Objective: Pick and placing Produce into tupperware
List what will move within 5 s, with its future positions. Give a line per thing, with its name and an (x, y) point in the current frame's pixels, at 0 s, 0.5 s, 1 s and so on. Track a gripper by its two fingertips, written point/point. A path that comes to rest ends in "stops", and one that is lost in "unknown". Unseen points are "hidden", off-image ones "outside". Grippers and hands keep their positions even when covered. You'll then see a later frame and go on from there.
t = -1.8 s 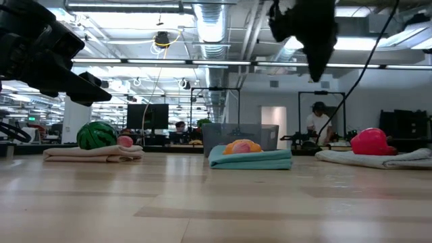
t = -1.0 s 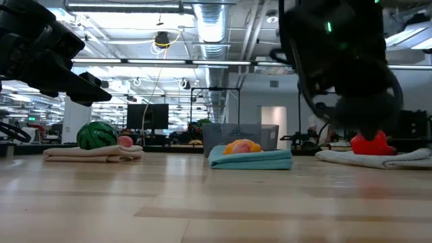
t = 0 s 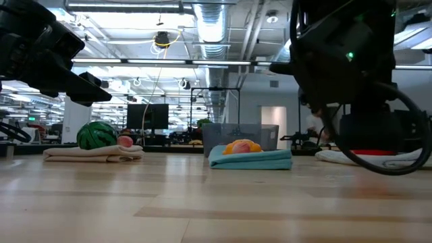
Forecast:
robot's right gripper: (367, 145)/(366, 131) (364, 145)/(364, 131) (371, 147)/(370, 134) (365, 152)/(364, 139) (371, 153)/(370, 141) (377, 157)/(376, 147) (378, 155)/(377, 146) (372, 152)/(371, 142) (367, 154)/(365, 138) (366, 155)/(366, 142) (379, 160)/(378, 149)

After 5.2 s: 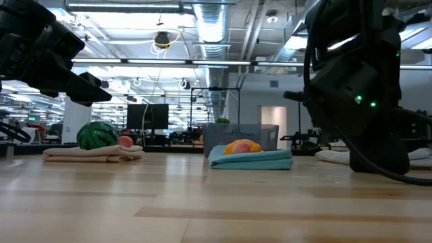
small dark red fruit: hidden hidden hidden (240, 88) (243, 93) (243, 100) (242, 101) hidden hidden hidden hidden
robot's right gripper: (379, 160)/(378, 150) (371, 146)/(371, 146) (306, 113)/(306, 112) (245, 85)/(245, 85) (242, 97)/(243, 97) (238, 97)/(238, 97) (236, 99)/(238, 100) (249, 103)/(251, 104) (292, 98)/(295, 100) (333, 112)/(336, 105) (369, 115)/(363, 108)

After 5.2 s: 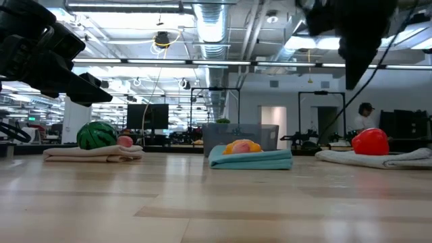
robot's right gripper: (350, 85)/(350, 91) (360, 89)/(369, 97) (356, 92)/(360, 102) (369, 97)/(366, 108) (371, 88)/(368, 104) (358, 101)/(362, 109) (361, 111)/(363, 116) (367, 127)/(369, 131) (368, 134)/(370, 137) (370, 143)/(371, 146) (368, 144)/(370, 146)

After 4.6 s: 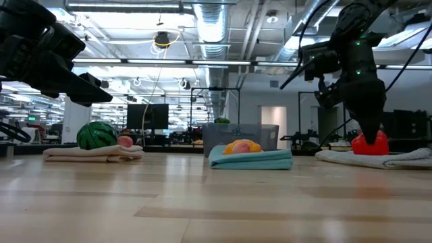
red bell pepper: (371, 142) (369, 143) (362, 138) (331, 119) (293, 118) (255, 117) (232, 130) (216, 143) stops
robot's right gripper: (370, 144)/(372, 146) (368, 144)/(369, 146) (365, 140)/(366, 143) (326, 108)/(331, 115) (271, 99)/(278, 105) (244, 110)/(253, 114) (237, 112)/(248, 117) (248, 104)/(256, 109) (237, 89)/(241, 99) (214, 92)/(233, 91) (199, 99)/(232, 102)

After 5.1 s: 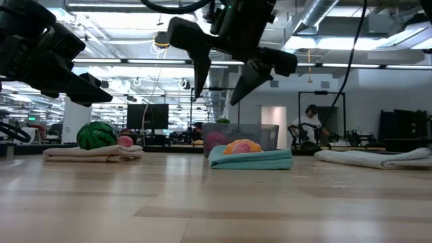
small pink peach: (241, 149) (241, 149) (241, 149) (241, 149) (241, 149) (241, 149) (242, 150) (240, 150) (240, 136) (246, 107) (243, 103)
robot's right gripper: (197, 97)/(231, 104) (204, 127)/(246, 139) (216, 129)/(258, 138) (222, 144)/(261, 149) (220, 142)/(259, 148) (222, 145)/(254, 149) (224, 152)/(255, 156) (229, 153)/(246, 155) (231, 137)/(247, 138) (241, 108)/(251, 108) (239, 102)/(249, 102)

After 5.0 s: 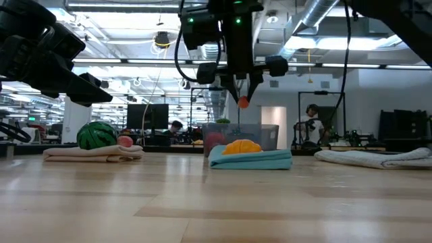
robot's right gripper: (239, 102)/(249, 102) (232, 109)/(243, 108) (229, 111)/(252, 109) (226, 104)/(261, 101) (217, 105)/(261, 106) (212, 113)/(258, 113) (217, 128)/(260, 128) (219, 136)/(262, 136) (218, 136)/(260, 137) (219, 149)/(262, 150) (223, 158)/(266, 159)

